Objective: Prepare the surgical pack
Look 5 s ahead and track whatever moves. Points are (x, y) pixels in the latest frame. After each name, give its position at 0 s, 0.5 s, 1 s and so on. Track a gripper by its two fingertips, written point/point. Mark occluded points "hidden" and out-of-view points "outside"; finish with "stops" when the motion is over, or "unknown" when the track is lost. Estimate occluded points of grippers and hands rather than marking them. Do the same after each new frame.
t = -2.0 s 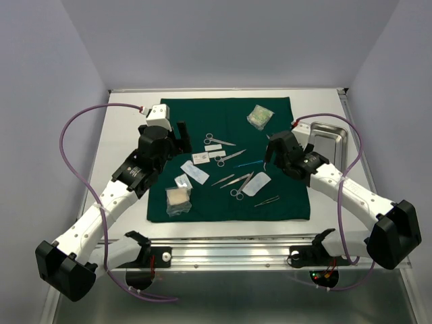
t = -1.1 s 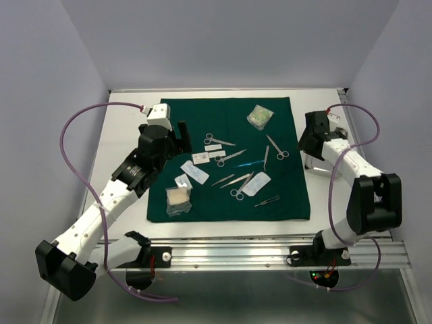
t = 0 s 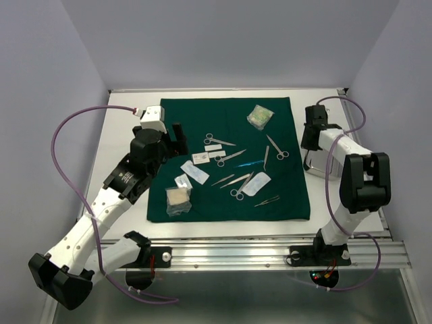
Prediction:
steel tray: (326, 153) (318, 151) (312, 149) stops
slim steel scissors: (277, 148) (277, 148) (277, 148) (277, 148) (277, 148) (277, 148) (277, 148) (276, 147) (276, 147) (275, 144) (285, 135)
robot's right gripper: (309, 147)/(309, 147) (298, 148)/(298, 148) (294, 150)/(297, 150) (276, 139)/(296, 136) (268, 139)/(277, 137) (272, 142)/(279, 140) (272, 144)/(279, 142) (273, 144)/(275, 143) (274, 144)/(275, 143) (273, 140)/(273, 140) (282, 128)/(283, 128)

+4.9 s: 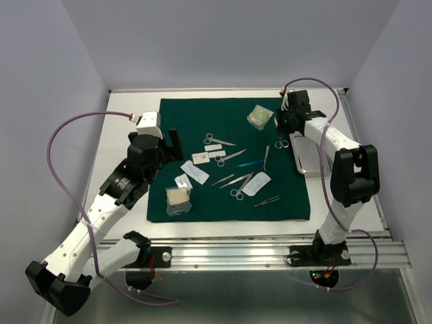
slim steel scissors: (279, 134) (311, 136) (306, 157) stops
bent-tip steel tweezers: (266, 158) (266, 158) (266, 158) (266, 158) (266, 158) (266, 158) (277, 153) (288, 148) (302, 148) (302, 156) (302, 158)
robot's right gripper: (278, 129)/(279, 129) (309, 131)/(310, 131) (303, 144)/(316, 144) (273, 137)/(287, 137) (263, 155)/(268, 155) (262, 157)/(267, 158) (265, 153)/(266, 154) (275, 145)/(276, 145) (301, 142)/(302, 142) (302, 151)/(310, 150) (290, 139)/(305, 139)

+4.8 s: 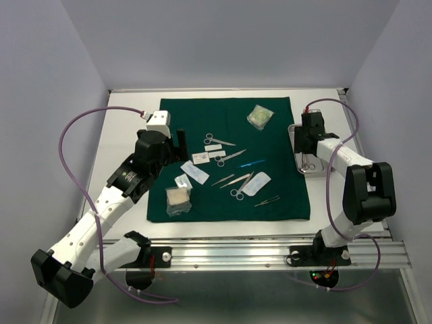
thin steel forceps: (267, 201) (267, 201) (267, 201) (267, 201) (267, 201) (269, 199) (271, 199) (271, 199) (271, 197) (284, 178) (307, 153)
robot's right gripper: (300, 147)/(313, 148) (265, 149)/(280, 148) (272, 179)/(284, 183) (261, 197)/(272, 203) (260, 197)/(270, 203) (267, 197)/(268, 198) (272, 195)/(273, 196) (269, 195)/(274, 196) (272, 194)/(272, 194) (274, 172)/(275, 172) (307, 144)/(307, 144)

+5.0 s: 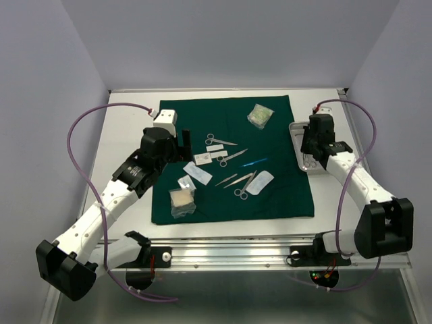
large steel scissors: (246, 186) (246, 186) (246, 186) (246, 186) (246, 186) (246, 186) (246, 186) (246, 184) (256, 165) (264, 150) (296, 142)
white rounded pouch: (260, 182) (260, 182) (260, 182) (260, 182) (260, 182) (260, 182) (260, 182) (260, 182) (267, 167) stops
robot's right gripper: (307, 144)/(307, 144) (308, 152)/(310, 152) (299, 135)/(319, 137) (247, 156)/(260, 157) (251, 167)/(260, 169) (246, 175)/(254, 176) (246, 174)/(248, 175) (246, 173)/(247, 173) (253, 154)/(255, 154) (257, 140)/(259, 140) (308, 122)/(309, 123)

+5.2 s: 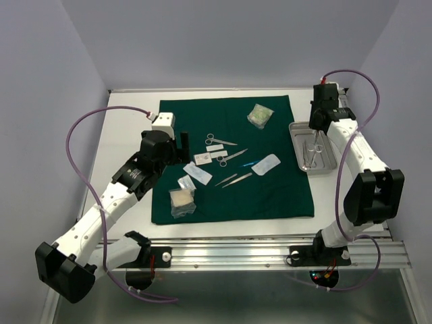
large steel scissors: (316, 140) (316, 151) (317, 154) hidden hidden hidden hidden hidden (315, 152) hidden hidden
pointed steel scissors: (231, 157) (231, 157) (231, 157) (231, 157) (230, 157) (229, 155) (237, 159) (239, 157) stops
robot's right gripper: (318, 124)/(320, 124) (310, 135)/(323, 134) (280, 125)/(294, 125) (239, 151)/(251, 154) (238, 150)/(246, 154) (238, 146)/(245, 149) (244, 147)/(244, 147) (246, 137)/(246, 137) (257, 126)/(262, 127) (240, 147)/(250, 148) (240, 150)/(245, 150)

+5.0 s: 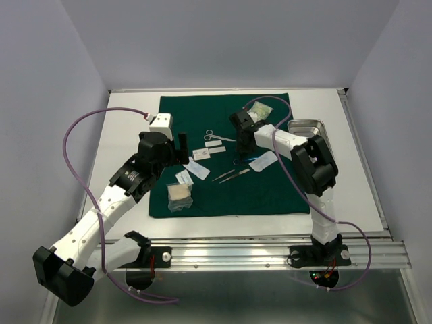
pointed steel scissors: (241, 154) (245, 150) (264, 134) (312, 136) (308, 149) (307, 152) (307, 153) (307, 153) (307, 153) hidden hidden
robot's right gripper: (240, 150)/(245, 150) (242, 149)/(244, 149) (262, 128)/(263, 128) (313, 129)/(315, 129) (306, 144)/(315, 143) (288, 129)/(304, 128) (236, 138)/(252, 133) (221, 160)/(235, 152) (236, 157)/(246, 152) (247, 160)/(256, 153) (247, 159)/(254, 153)

